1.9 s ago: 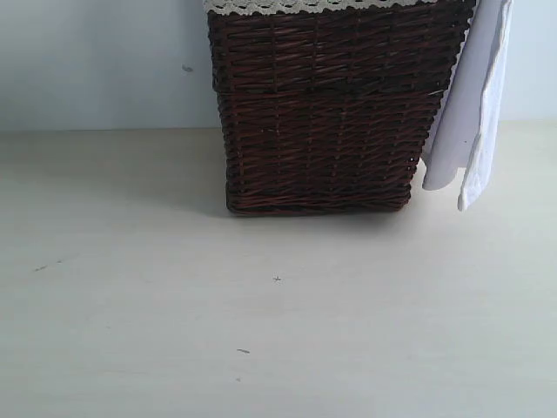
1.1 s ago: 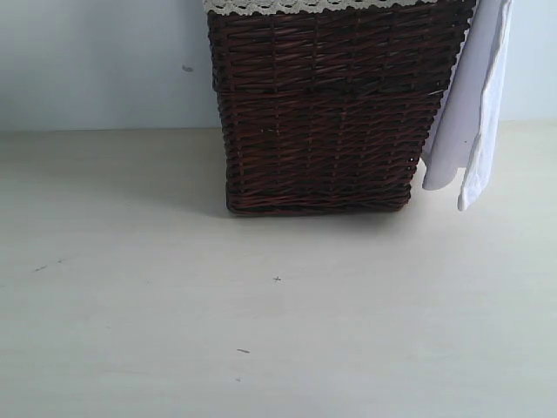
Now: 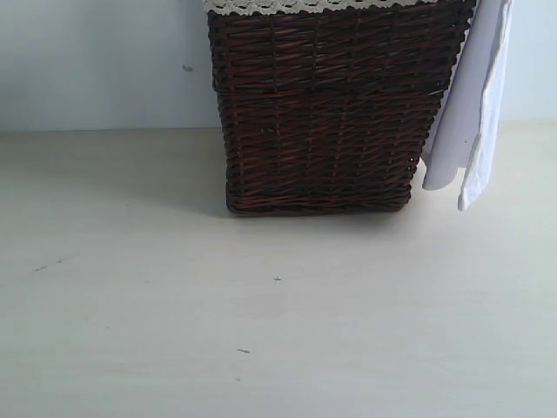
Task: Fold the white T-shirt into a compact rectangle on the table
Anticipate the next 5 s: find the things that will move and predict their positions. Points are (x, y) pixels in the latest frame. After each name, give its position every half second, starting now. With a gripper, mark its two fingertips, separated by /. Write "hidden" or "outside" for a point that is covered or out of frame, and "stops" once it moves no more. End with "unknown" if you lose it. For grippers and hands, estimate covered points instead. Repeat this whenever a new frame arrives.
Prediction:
white T-shirt with red lettering: (470, 91) (470, 91) (470, 91) (476, 90) (483, 89) (489, 87) (526, 56) hidden hidden hidden (448, 152)
robot's right gripper: outside outside outside (485, 8)/outside outside outside outside outside stops

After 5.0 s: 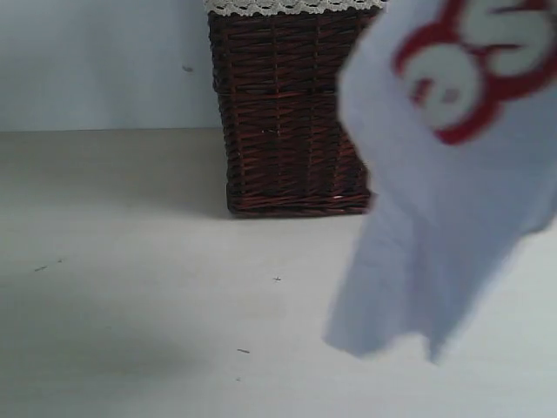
white T-shirt with red lettering: (448, 152) (409, 179) (426, 257) (348, 196) (366, 306) (369, 312) (366, 324) stops
robot's right gripper: outside outside outside outside (458, 204)/(459, 202) (540, 161)/(551, 108) (505, 268)/(514, 198) (461, 273)/(469, 195) (443, 265)/(464, 193) (451, 233)/(451, 232) (420, 193)/(421, 193)

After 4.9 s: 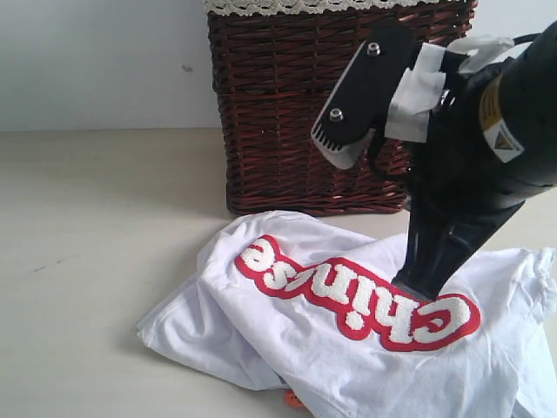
robot's left gripper: outside (79, 269)/(79, 270) (190, 178)/(191, 179) (304, 400)/outside (291, 347)/(303, 403) (337, 316)/(350, 371) (352, 297)/(366, 351) (318, 332)/(325, 392) (279, 332)/(293, 396) (252, 347)/(260, 405) (271, 385)/(271, 388)
robot's right gripper: (412, 207)/(412, 206) (476, 139)/(476, 138) (474, 131)/(475, 130) (486, 142)/(487, 142) (483, 162)/(483, 162) stops

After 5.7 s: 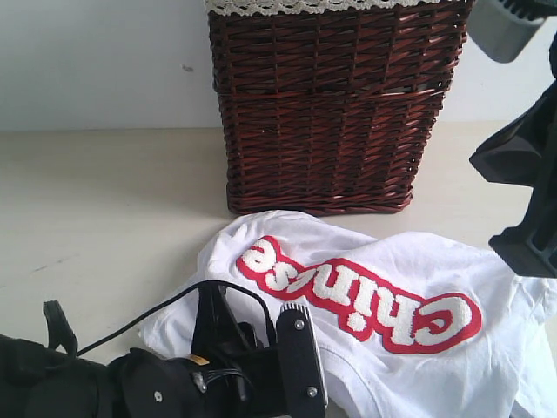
white T-shirt with red lettering: (366, 324) (366, 324) (366, 324) (363, 318) (360, 313) (352, 311) (337, 316) (331, 318) stops
robot's left gripper: (259, 347)/(268, 398) (262, 362)/(267, 391) (278, 331)/(293, 388) (269, 339)/(281, 385) (251, 323)/(252, 327) (145, 233)/(148, 237) (165, 247)/(214, 298) (222, 387)/outside (158, 392)/(227, 414) (225, 348)/(295, 362) (258, 366)/(270, 369)

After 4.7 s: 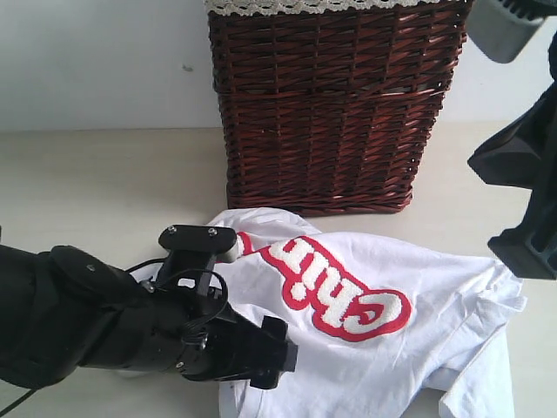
white T-shirt with red lettering: (331, 318) (318, 318) (142, 311) (100, 310) (100, 312) (100, 312) (100, 312) (104, 308) (109, 305) stops
robot's left gripper: (227, 343)/(295, 358) (242, 345)/(244, 346) outside outside/(18, 142) (63, 221)/(104, 234) (167, 352)/outside (190, 351)/(199, 383) (197, 241)/(198, 244) (69, 185)/(71, 187) (70, 189)/(72, 191) (73, 190)/(74, 192)
robot's right gripper: (478, 168)/(478, 167) (478, 168)/(478, 167) (478, 168)/(478, 167) (478, 168)/(478, 167) (476, 170)/(476, 169) (476, 171)/(476, 170) (476, 171)/(476, 170) (475, 171)/(476, 171) (257, 408)/(291, 321) outside outside/(191, 415)

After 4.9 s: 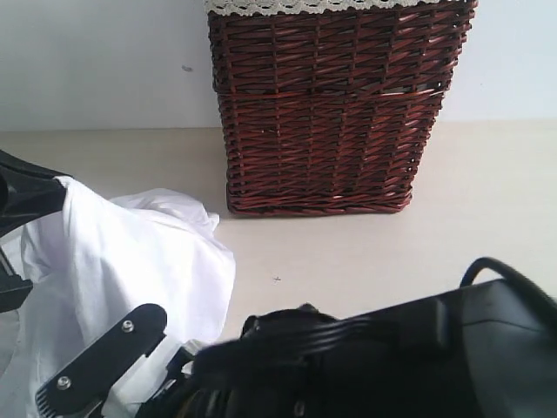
white T-shirt with red lettering: (109, 305) (109, 305) (109, 305) (110, 305) (131, 303) (169, 303) (209, 308) (232, 320) stops
robot's left gripper: (72, 190)/(74, 192) (74, 191)/(76, 193) (75, 195)/(76, 197) (75, 196)/(76, 198) (75, 198)/(76, 200) (107, 250)/(109, 253) (110, 235)/(129, 279) (106, 249)/(144, 322) (121, 349)/(148, 409) (142, 376)/outside (147, 391)/(146, 394)
robot's right gripper: outside (204, 400)/(249, 352) outside/(194, 371) outside/(186, 386) (206, 416)/(207, 414) (365, 217)/(366, 215) (389, 173)/(391, 167) (386, 195)/(415, 127) (378, 312)/(408, 238) (379, 304)/(408, 229) (379, 303)/(409, 228)

